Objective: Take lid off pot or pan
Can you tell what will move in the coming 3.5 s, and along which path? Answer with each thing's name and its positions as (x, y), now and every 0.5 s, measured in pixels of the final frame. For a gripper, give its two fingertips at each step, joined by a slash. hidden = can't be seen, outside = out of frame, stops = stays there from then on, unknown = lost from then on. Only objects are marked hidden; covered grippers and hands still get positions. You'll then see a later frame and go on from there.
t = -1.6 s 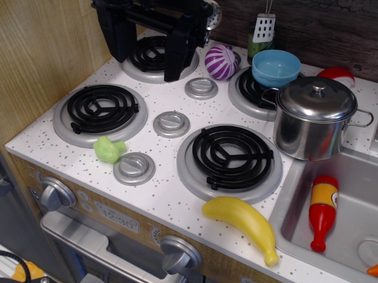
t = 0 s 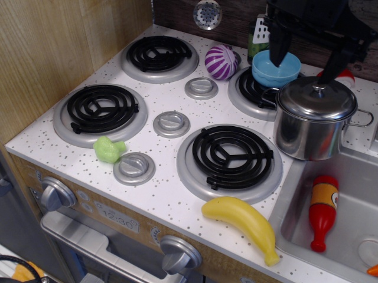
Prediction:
steel pot lid: (317, 98) (317, 97) (317, 95) (305, 98) (286, 104) (266, 109) (246, 124) (230, 152)
black robot gripper: (276, 66)/(322, 84) (286, 74)/(326, 90) (297, 83)/(329, 95) (291, 91)/(318, 101) (274, 98)/(296, 106) (257, 106)/(275, 112) (239, 122)/(254, 127) (217, 145)/(240, 153)

